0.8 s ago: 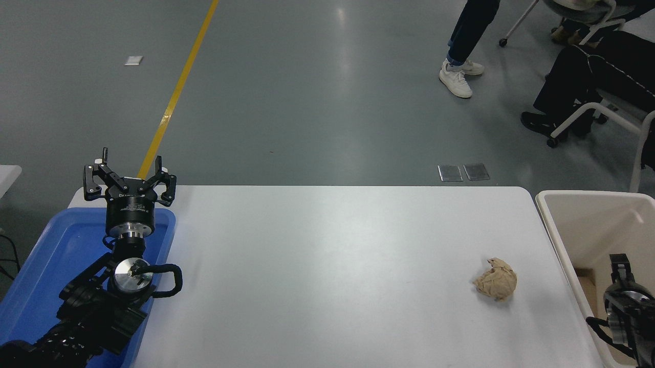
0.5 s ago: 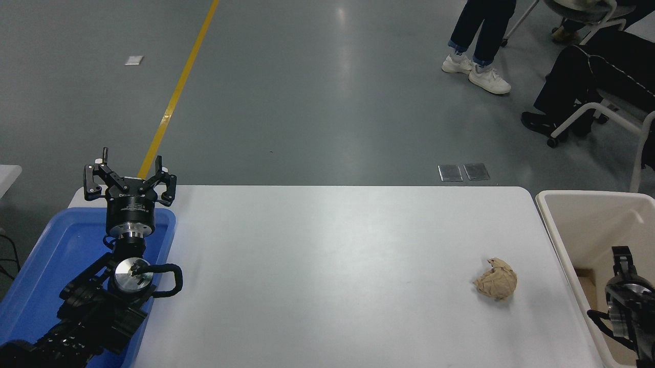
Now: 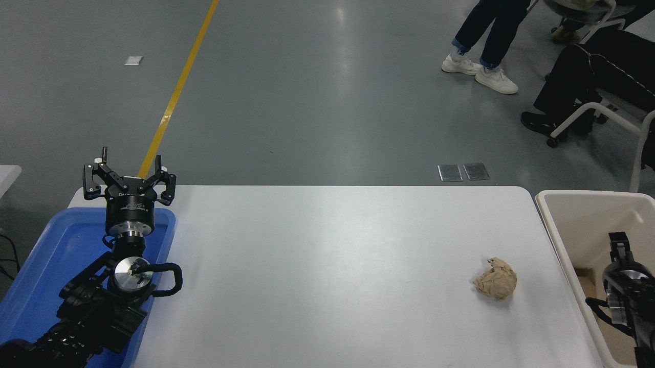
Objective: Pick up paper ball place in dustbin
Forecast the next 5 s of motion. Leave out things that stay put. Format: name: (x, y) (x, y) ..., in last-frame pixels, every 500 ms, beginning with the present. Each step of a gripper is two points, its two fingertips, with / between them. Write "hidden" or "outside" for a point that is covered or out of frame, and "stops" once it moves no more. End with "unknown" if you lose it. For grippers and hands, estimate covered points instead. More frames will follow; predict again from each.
crumpled brown paper ball: (496, 280) (496, 280) (496, 280) (496, 280) (496, 280) (496, 280) (496, 280) (496, 280) (494, 280) (495, 275) (504, 246)
robot's right gripper: (619, 246)/(625, 286) (595, 223)/(601, 262) (532, 188)/(558, 219) (485, 191)/(530, 207) (480, 221)/(534, 230) (495, 248)/(543, 263) (489, 271)/(532, 289) (481, 273)/(520, 293) (487, 277)/(504, 285) (494, 283)/(494, 283) (503, 251)/(503, 251)

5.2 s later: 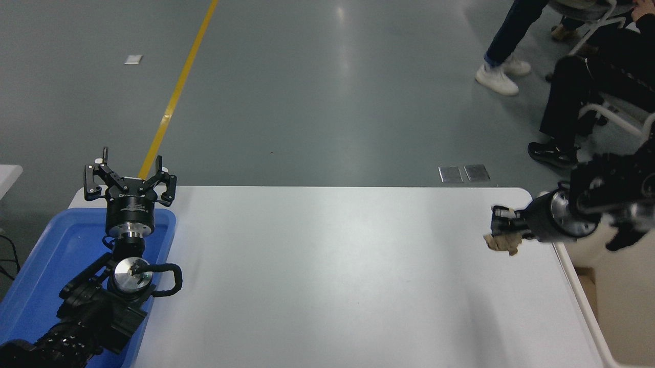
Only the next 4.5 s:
crumpled brown paper ball: (505, 233) (515, 199) (534, 202) (581, 220) (604, 235) (612, 254) hidden hidden hidden hidden
robot's right gripper: (503, 240)/(503, 240) (513, 202)/(513, 202) (532, 205)/(532, 205) (584, 225)/(584, 225) (615, 244)/(615, 244) (599, 252)/(643, 275) (599, 249)/(643, 272) (572, 207)/(612, 230) (479, 205)/(521, 220) (437, 249)/(487, 251)

